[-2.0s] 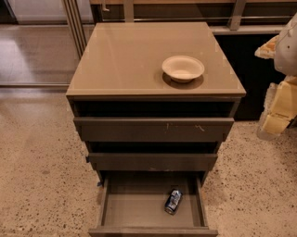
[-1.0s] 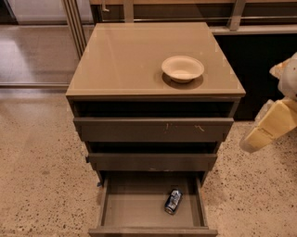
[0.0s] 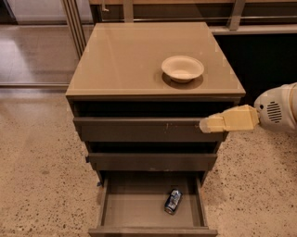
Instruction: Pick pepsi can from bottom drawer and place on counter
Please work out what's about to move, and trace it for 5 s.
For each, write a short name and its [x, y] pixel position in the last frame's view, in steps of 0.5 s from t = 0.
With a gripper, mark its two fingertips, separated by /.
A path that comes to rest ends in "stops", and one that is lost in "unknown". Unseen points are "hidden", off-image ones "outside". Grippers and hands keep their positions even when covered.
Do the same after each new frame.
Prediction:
robot gripper: [202, 125]/[211, 124] [197, 134]/[205, 132] [183, 142]/[189, 141] [174, 148]/[179, 147] [174, 149]/[179, 148] [173, 160]/[177, 159] [175, 169]/[179, 168] [173, 170]/[177, 170] [171, 169]/[175, 170] [164, 176]/[168, 176] [161, 180]/[165, 181]

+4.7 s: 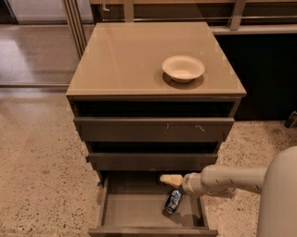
robot gripper: [161, 178]/[166, 179] [160, 181]/[165, 181] [158, 184]/[163, 185] [155, 188]/[161, 189] [152, 192]/[159, 193] [153, 191]/[160, 193] [154, 192]/[164, 195] [154, 194]/[169, 198] [156, 197]/[174, 201] [158, 199]/[177, 203] [163, 202]/[176, 204]

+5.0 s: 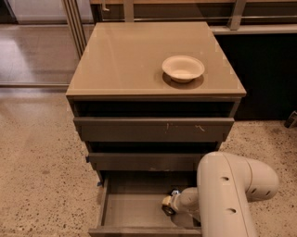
blue pepsi can: [172, 202] [171, 202] [172, 202] [175, 203] [180, 203] [185, 203] [186, 203] [184, 200] [182, 195] [180, 189] [178, 183]
robot gripper: [163, 202]/[176, 204] [164, 202]/[176, 204] [165, 203]/[176, 205] [167, 204]/[178, 205] [173, 205]/[183, 206] [179, 206]/[187, 206] [181, 207]/[187, 206] [179, 205]/[185, 204] [175, 202]/[182, 200] [173, 198]/[179, 196] [170, 194]/[176, 191]

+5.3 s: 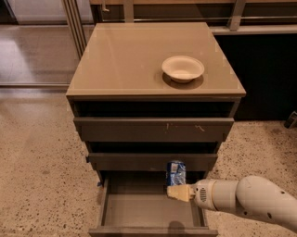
blue pepsi can: [176, 180] [171, 157] [166, 134] [155, 110] [144, 87] [139, 66] [140, 50] stops
robot gripper: [168, 191]/[174, 188] [162, 169]/[169, 167] [157, 148]/[164, 145] [145, 124]/[153, 122] [134, 100]/[142, 100] [128, 78]/[138, 79] [127, 59]/[139, 62] [129, 56]/[141, 60] stops

